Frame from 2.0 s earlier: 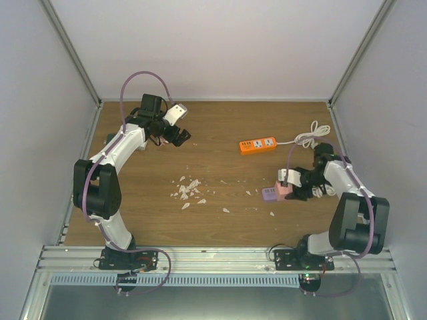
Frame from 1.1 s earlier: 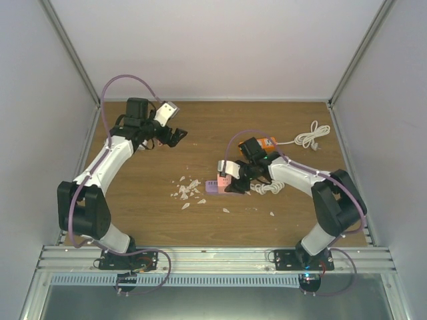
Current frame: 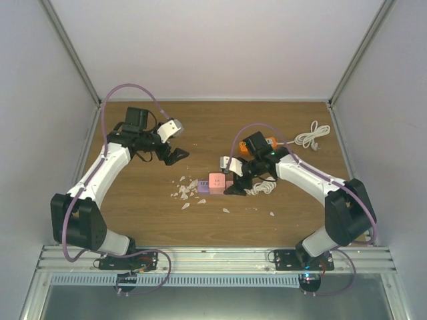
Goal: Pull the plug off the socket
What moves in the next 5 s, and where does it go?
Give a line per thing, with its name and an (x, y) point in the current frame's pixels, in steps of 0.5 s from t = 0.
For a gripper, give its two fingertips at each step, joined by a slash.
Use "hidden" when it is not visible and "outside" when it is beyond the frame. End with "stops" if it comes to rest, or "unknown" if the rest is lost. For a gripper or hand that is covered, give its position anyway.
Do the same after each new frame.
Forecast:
robot's left gripper: (178, 136)/(188, 155) (198, 165)/(203, 186) (208, 171)/(211, 193) (215, 174)/(216, 195) (216, 174)/(217, 190) (216, 175)/(217, 190) (215, 175)/(216, 190) (214, 175)/(215, 189) (213, 176)/(214, 190) (213, 175)/(215, 189) (216, 173)/(216, 187)
robot's right gripper: (225, 193)/(225, 172) (232, 197)/(232, 180) (230, 194)/(230, 180) (229, 191)/(229, 182) (229, 190)/(229, 185) stops

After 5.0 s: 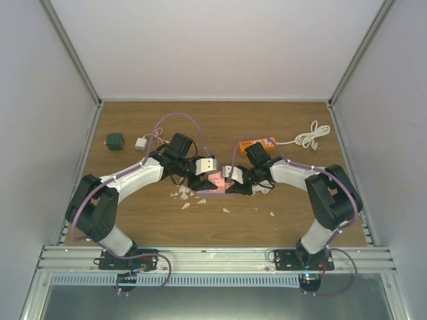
large pink cube adapter: (216, 182) (207, 178) (175, 163) (131, 158) (109, 158) (108, 161) stops
robot's left gripper: (216, 173)/(216, 187) (206, 170)/(207, 184) (173, 153)/(176, 167) (127, 148)/(130, 163) (108, 150)/(109, 164) (108, 153)/(108, 167) (111, 155)/(111, 170) (117, 149)/(118, 168) (153, 137)/(154, 157) (210, 157)/(206, 177) (226, 168)/(222, 185)
robot's right gripper: (227, 192)/(227, 186) (230, 194)/(230, 184) (231, 195)/(231, 179) (231, 194)/(232, 174) (233, 194)/(235, 173) (233, 193)/(236, 172) (234, 194)/(237, 173) (237, 192)/(241, 172) (248, 190)/(252, 172) (249, 194)/(252, 178) (243, 192)/(247, 175)

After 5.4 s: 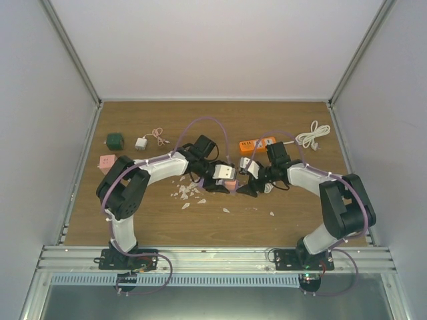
purple power strip: (218, 185) (214, 185) (205, 185) (198, 186) stops
small pink plug: (230, 185) (226, 184) (216, 184) (209, 185) (208, 185) (208, 184) (205, 180) (183, 172) (155, 166) (143, 167) (142, 168)
robot's left gripper: (232, 178)/(229, 193) (227, 180)/(226, 187) (215, 178)/(214, 185) (208, 182)/(207, 189) (208, 183)/(207, 189) (208, 181)/(207, 188) (207, 178)/(207, 185) (180, 166)/(181, 173) (149, 160)/(151, 164) (139, 165)/(143, 169) (134, 157)/(143, 166)
robot's right gripper: (237, 191)/(240, 174) (234, 194)/(236, 176) (223, 187)/(225, 169) (216, 195)/(217, 176) (211, 194)/(212, 179) (211, 193)/(212, 182) (212, 193)/(212, 182) (212, 194)/(212, 182) (213, 197)/(213, 182) (213, 197)/(213, 179) (219, 191)/(218, 173)

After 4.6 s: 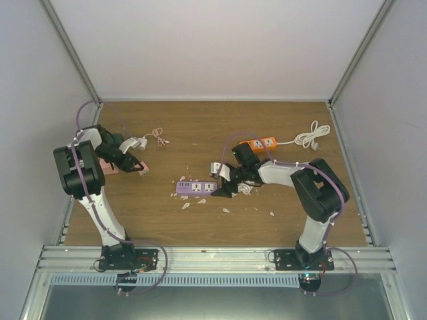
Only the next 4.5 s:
purple power strip: (197, 188) (197, 188) (198, 187) (211, 183) (237, 177) (260, 170) (267, 169) stops
robot's left gripper: (137, 163)/(143, 169) (133, 152)/(143, 163) (144, 136)/(155, 152) (158, 135)/(168, 152) (165, 135)/(174, 153) (167, 133)/(177, 151) (166, 130)/(176, 148) (158, 102)/(172, 119) (125, 108)/(143, 116) (124, 137)/(144, 142)
robot's right gripper: (212, 195)/(212, 177) (225, 192)/(224, 174) (234, 195)/(233, 180) (251, 185)/(251, 179) (278, 183)/(278, 177) (302, 175)/(303, 169) (310, 163)/(313, 152) (307, 142)/(317, 122) (290, 123)/(307, 105) (282, 146)/(297, 134)

